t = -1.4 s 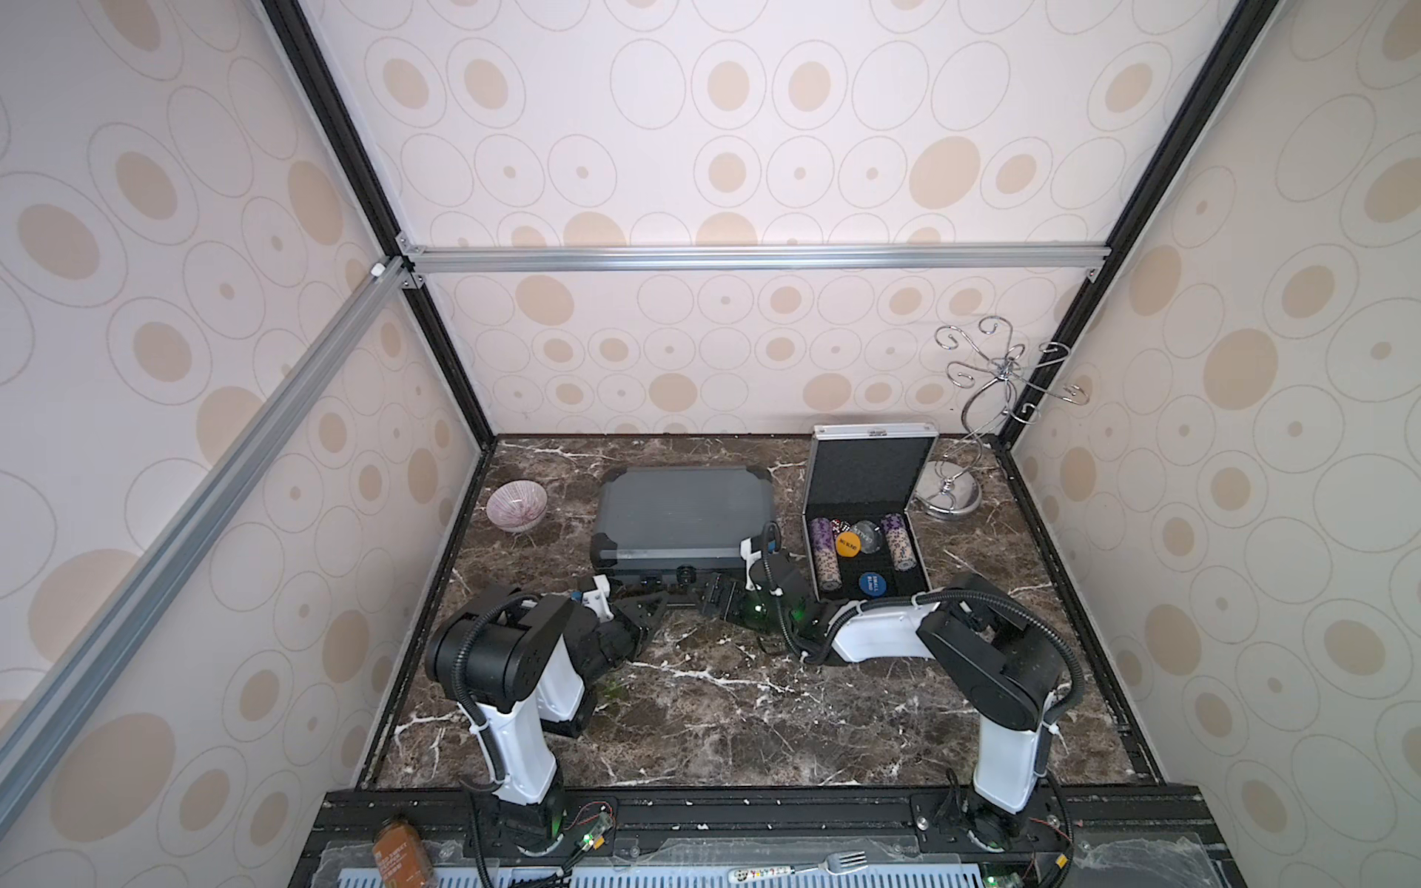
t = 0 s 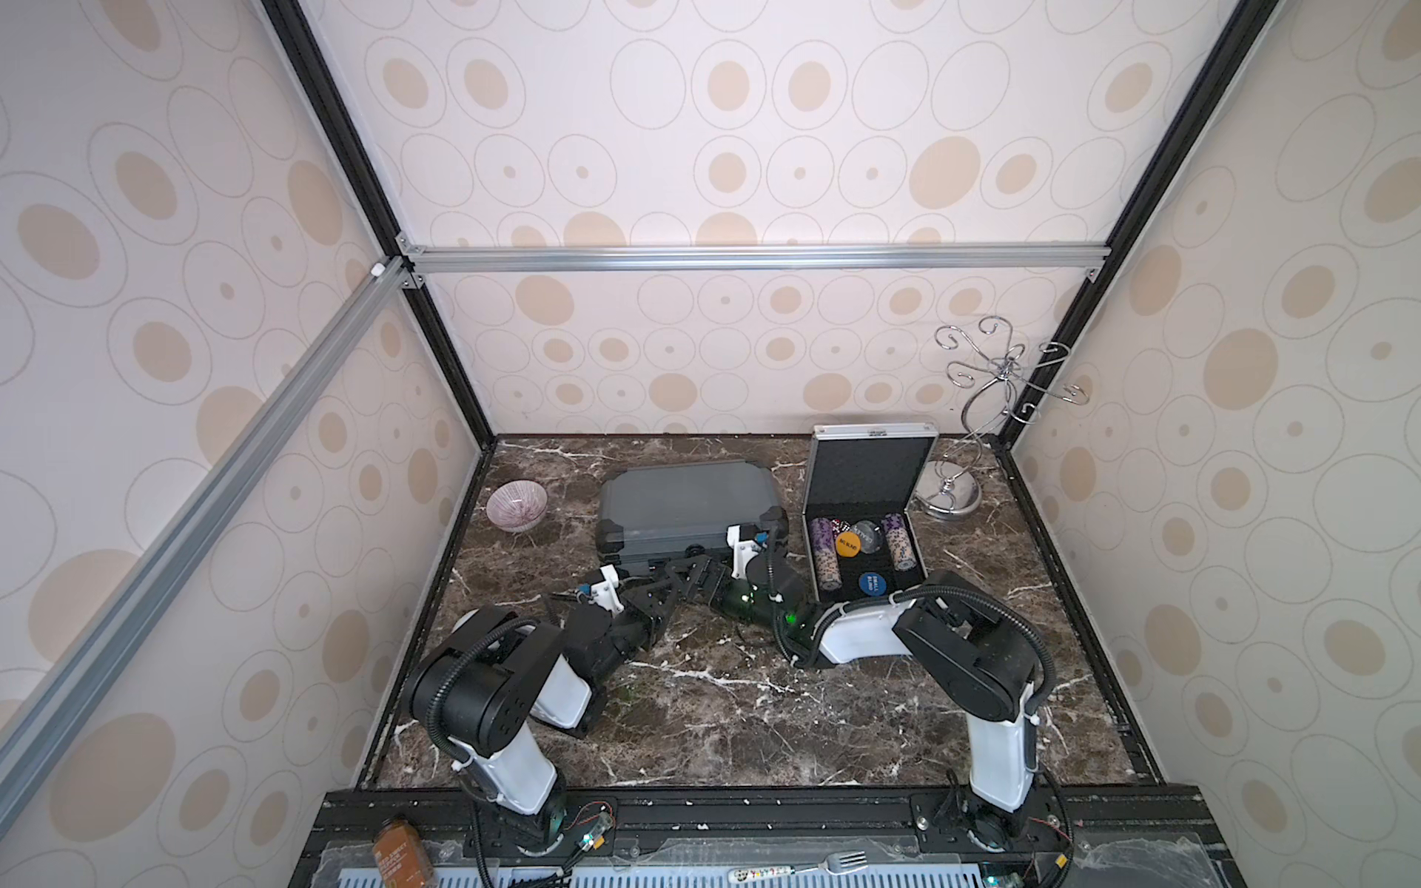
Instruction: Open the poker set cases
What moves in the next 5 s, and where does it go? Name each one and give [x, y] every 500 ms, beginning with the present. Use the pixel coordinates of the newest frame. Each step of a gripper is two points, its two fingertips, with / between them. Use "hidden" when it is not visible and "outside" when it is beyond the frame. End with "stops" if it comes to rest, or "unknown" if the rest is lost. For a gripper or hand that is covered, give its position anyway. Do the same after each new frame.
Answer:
robot's right gripper: [667, 568]/[694, 587] [671, 571]/[693, 590] [678, 582]/[702, 601] [678, 577]/[697, 596] [680, 577]/[698, 595] [692, 567]/[712, 588] [694, 556]/[710, 580] [692, 542]/[705, 566] stops

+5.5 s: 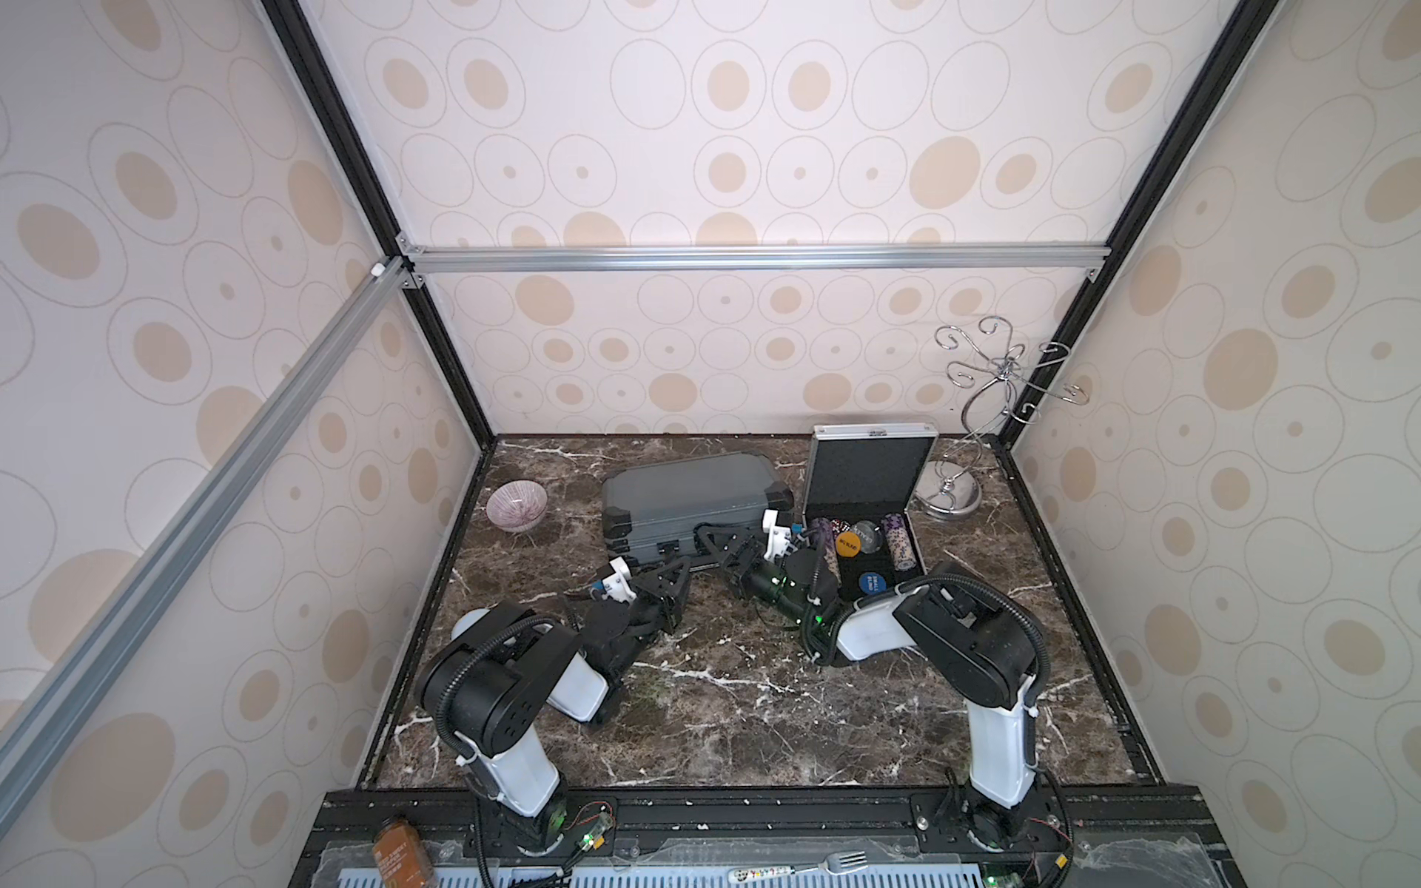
robot's left gripper: [693, 567]/[691, 561] [692, 565]/[690, 559] [696, 575]/[695, 569] [697, 577]/[696, 571] [697, 577]/[696, 571] [698, 585]/[697, 578] [692, 602]/[691, 595] [689, 614]/[687, 599] [686, 625]/[685, 600] [683, 605]/[685, 578] [655, 588]/[682, 556]
robot's right gripper: [698, 532]/[706, 558] [696, 527]/[702, 556] [696, 532]/[705, 565] [697, 532]/[706, 566] [695, 530]/[703, 565] [705, 551]/[715, 585] [719, 577]/[738, 603] [724, 584]/[757, 599] [723, 587]/[762, 597] [707, 583]/[748, 584] [699, 595]/[741, 589]

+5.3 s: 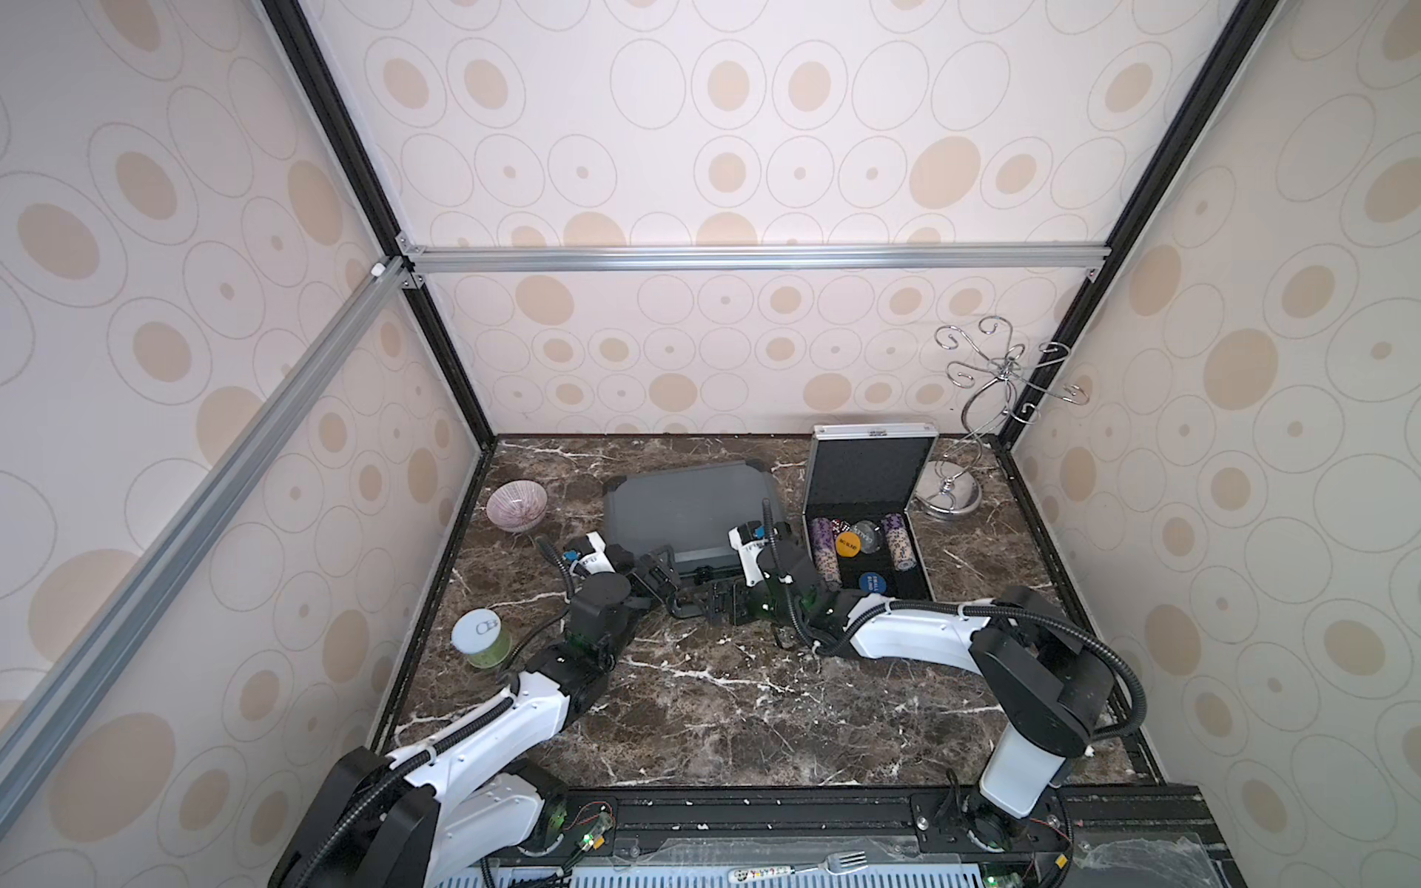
robot's left gripper: [630, 575]/[670, 548] [602, 579]/[649, 555] [593, 582]/[640, 558] [598, 576]/[644, 556] [596, 575]/[637, 553] [596, 575]/[636, 553] [599, 575]/[638, 553] stops
robot's right gripper: [691, 595]/[733, 586] [675, 594]/[717, 580] [669, 596]/[713, 579] [667, 603]/[710, 583] [659, 614]/[701, 589] [676, 611]/[721, 589] [664, 602]/[708, 581] [662, 630]/[701, 601] [672, 627]/[714, 597] [698, 582]/[748, 558] [728, 551]/[779, 537]

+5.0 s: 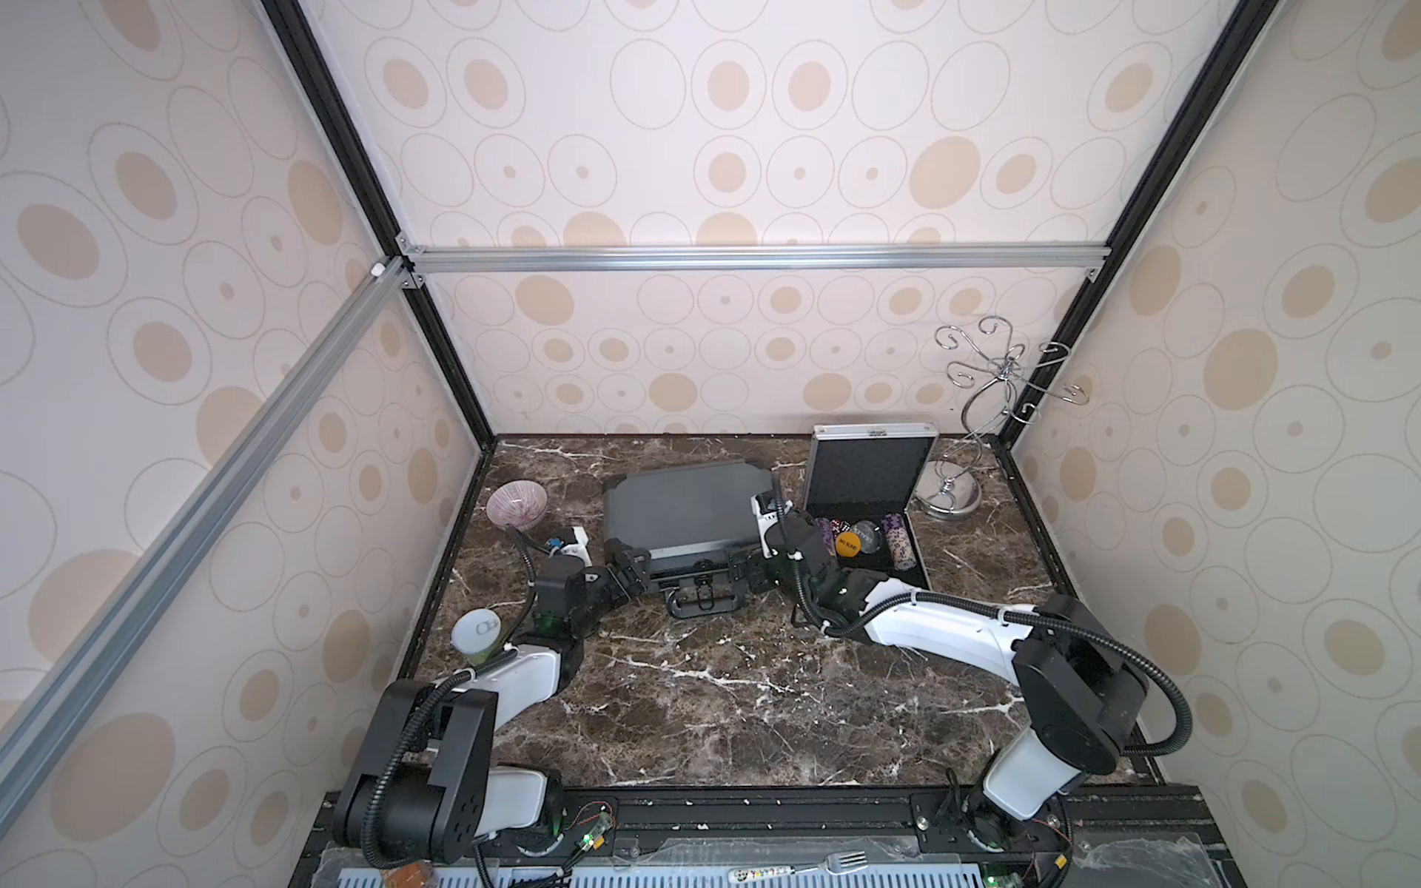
robot's left gripper: [608, 575]/[647, 554] [610, 569]/[648, 549] [611, 565]/[649, 545] [605, 551]/[645, 534] [591, 548]/[638, 537] [597, 567]/[645, 557] [608, 564]/[645, 557] [612, 567]/[635, 562] [615, 568]/[623, 566] [618, 584]/[623, 583] [624, 602]/[628, 601]
robot's right gripper: [726, 551]/[777, 536] [759, 546]/[806, 545] [749, 539]/[788, 547] [734, 527]/[767, 538] [725, 513]/[759, 522] [719, 498]/[753, 505] [712, 482]/[747, 487] [708, 472]/[743, 477] [703, 464]/[739, 469] [695, 445]/[732, 451] [684, 419]/[721, 426]

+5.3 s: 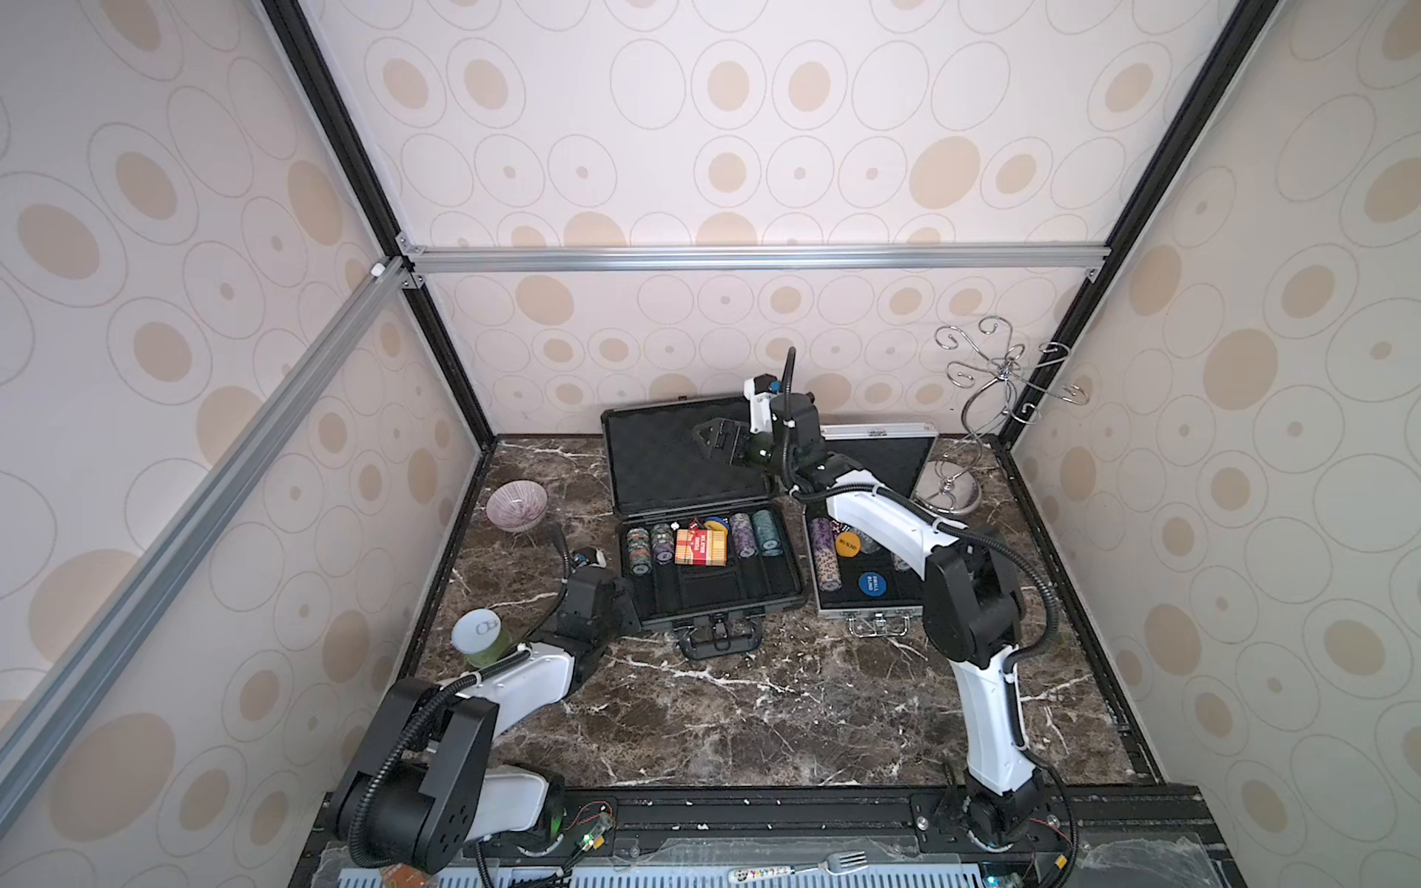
robot's left gripper: [624, 604]/[631, 602] [608, 613]/[641, 604] [576, 592]/[631, 577] [544, 577]/[603, 563] [514, 573]/[575, 552] [494, 594]/[555, 569] [517, 569]/[578, 556] stops
robot's right gripper: [693, 431]/[730, 438] [750, 482]/[795, 474] [843, 545]/[900, 528] [903, 569]/[961, 569] [900, 563]/[954, 564] stops

